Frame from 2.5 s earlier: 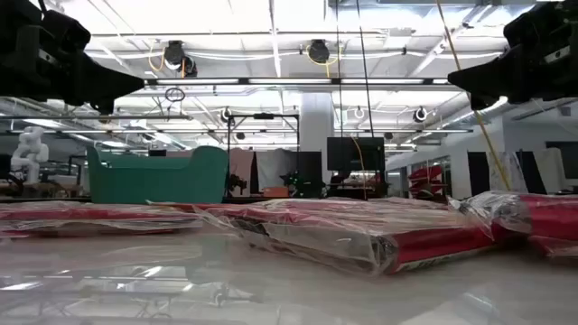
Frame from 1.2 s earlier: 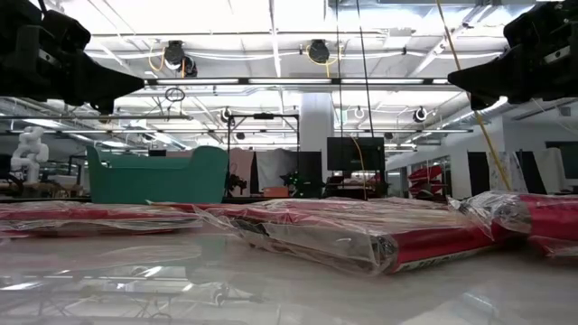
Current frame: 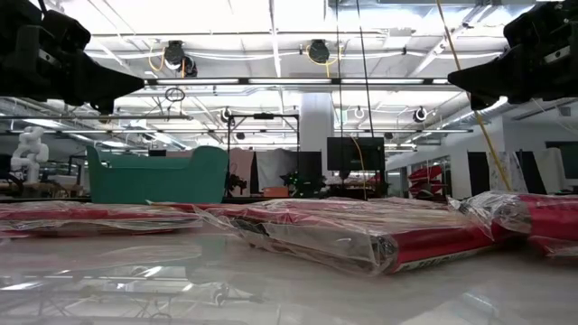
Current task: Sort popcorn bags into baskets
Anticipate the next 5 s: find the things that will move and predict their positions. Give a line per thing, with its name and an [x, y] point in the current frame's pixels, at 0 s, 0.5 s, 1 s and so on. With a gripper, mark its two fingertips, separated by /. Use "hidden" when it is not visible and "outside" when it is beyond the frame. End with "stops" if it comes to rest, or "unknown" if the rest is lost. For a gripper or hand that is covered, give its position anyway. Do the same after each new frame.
robot's left gripper: [143, 87]/[143, 86] [143, 87]/[143, 86] [143, 87]/[143, 86] [143, 87]/[143, 86] [143, 85]/[143, 84] [144, 80]/[143, 80] [144, 79]/[143, 78] [142, 53]/[142, 52] outside [188, 2]/[188, 2] [207, 15]/[207, 15]
robot's right gripper: [452, 93]/[452, 93] [452, 93]/[452, 93] [452, 93]/[452, 93] [450, 78]/[450, 78] outside [401, 14]/[401, 14] [399, 89]/[399, 89] [420, 171]/[419, 167] [418, 206]/[420, 191] [422, 221]/[424, 216] [393, 186]/[393, 186]

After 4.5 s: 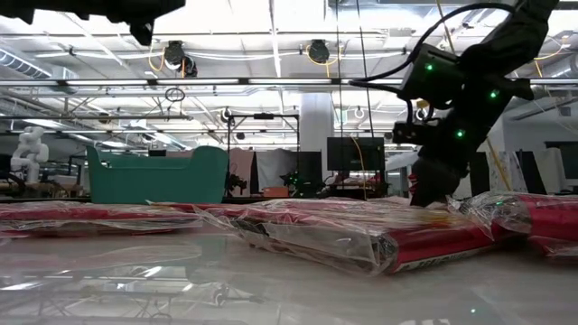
robot's left gripper: [188, 2]/[188, 2] [207, 15]/[207, 15] [222, 21]/[221, 21] [233, 26]/[231, 23] [233, 30]/[232, 27] [239, 48]/[238, 45] [253, 58]/[253, 55] [253, 61]/[253, 59] [254, 69]/[255, 67] [254, 72]/[255, 70] [255, 75]/[256, 73]
robot's right gripper: [422, 221]/[424, 216] [393, 186]/[393, 186] [412, 185]/[411, 183] [424, 214]/[413, 200] [400, 209]/[400, 208] [358, 148]/[358, 148] [376, 168]/[377, 166] [380, 180]/[381, 185] [385, 199]/[384, 201] [381, 189]/[381, 189] [379, 184]/[376, 187]

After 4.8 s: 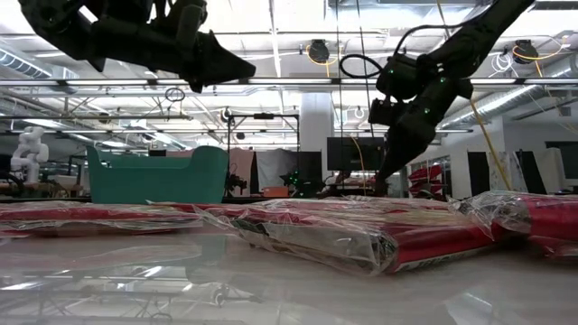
red popcorn bag: [399, 205] [398, 205] [394, 199] [387, 200] [384, 202] [378, 200] [367, 198] [357, 195] [325, 164] [303, 135] [300, 123]
robot's left gripper: [255, 72]/[255, 70] [255, 78]/[255, 76] [254, 81]/[255, 79] [257, 87]/[258, 85] [282, 105]/[287, 93] [287, 101]/[292, 89] [287, 104]/[291, 93] [282, 114]/[288, 104] [281, 118]/[287, 108] [277, 122]/[287, 110] [286, 100]/[290, 93]
robot's right gripper: [377, 179]/[377, 180] [383, 205]/[380, 206] [379, 205]/[379, 205] [356, 170]/[356, 170] [379, 167]/[379, 167] [392, 181]/[389, 184] [396, 208]/[392, 208] [371, 200]/[371, 200] [344, 155]/[344, 155] [337, 122]/[337, 122] [337, 110]/[337, 110]

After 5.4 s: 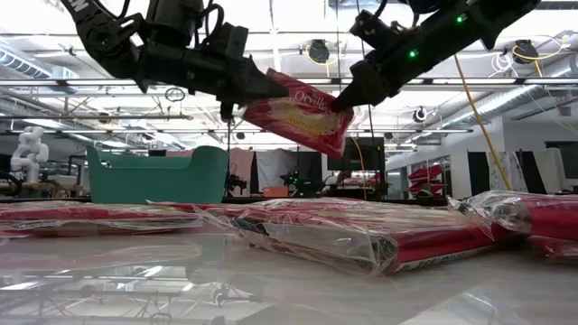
red popcorn bag: [297, 113] [263, 94] [219, 60] [188, 99] [173, 109] [170, 126] [169, 139] [164, 151] [160, 160] hidden hidden
robot's left gripper: [286, 90]/[287, 88] [252, 68]/[252, 67] [210, 42]/[210, 42] [187, 79]/[187, 79] [171, 91]/[172, 91] [180, 105]/[181, 104] [178, 141]/[180, 140] [165, 147]/[169, 146] [160, 143]/[172, 142] [168, 123]/[181, 122] [178, 106]/[189, 105]
robot's right gripper: [333, 106]/[334, 105] [327, 98]/[333, 97] [338, 113]/[345, 115] [341, 105]/[347, 107] [358, 130]/[364, 133] [352, 111]/[358, 116] [349, 100]/[355, 103] [350, 109]/[354, 111] [350, 108]/[354, 110] [350, 108]/[355, 111] [346, 112]/[352, 116]

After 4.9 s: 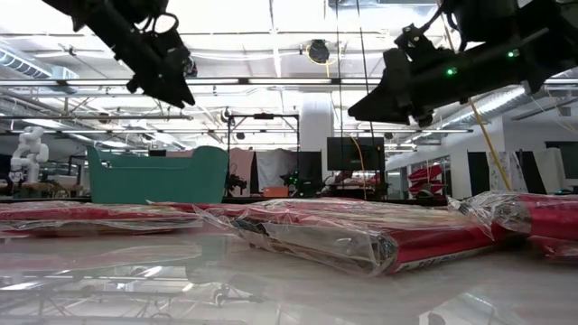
red popcorn bag: [341, 204] [341, 204] [341, 204] [341, 204] [341, 204] [341, 204] [341, 204] [341, 204] [344, 200] [336, 180] [326, 156]
robot's left gripper: [184, 106]/[194, 103] [177, 149]/[183, 149] [180, 191]/[180, 191] [167, 196]/[167, 196] [175, 157]/[176, 157] [211, 102]/[212, 101] [227, 94]/[228, 93] [227, 92]/[228, 90] [227, 93]/[228, 91] [240, 111]/[242, 110] [282, 143]/[291, 138]
robot's right gripper: [349, 113]/[355, 117] [347, 126]/[354, 129] [352, 138]/[358, 139] [352, 139]/[358, 139] [353, 144]/[359, 144] [325, 133]/[332, 136] [324, 164]/[328, 170] [332, 202]/[333, 208] [335, 204]/[335, 204] [326, 150]/[326, 150] [322, 112]/[322, 112]

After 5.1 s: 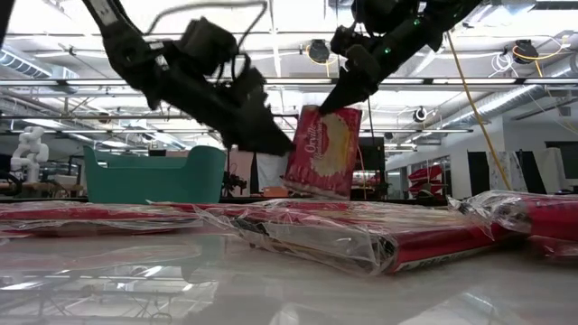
red popcorn bag: [323, 152] [319, 150] [299, 135] [292, 134] [284, 134] [277, 134] [275, 88] [270, 70] [261, 70] [207, 88] [182, 97]
robot's left gripper: [285, 155]/[295, 151] [290, 179]/[291, 178] [257, 138]/[257, 138] [230, 151]/[230, 151] [231, 150]/[231, 150] [217, 114]/[219, 108] [221, 86]/[220, 75] [233, 51]/[231, 43] [226, 51]/[226, 49] [187, 65]/[187, 64] [160, 95]/[162, 95]
robot's right gripper: [321, 111]/[321, 111] [318, 106]/[318, 106] [333, 110]/[333, 112] [301, 105]/[306, 115] [289, 134]/[290, 135] [292, 116]/[293, 116] [292, 78]/[292, 79] [288, 65]/[288, 65] [291, 67]/[294, 72] [296, 96]/[304, 101] [295, 99]/[301, 103]

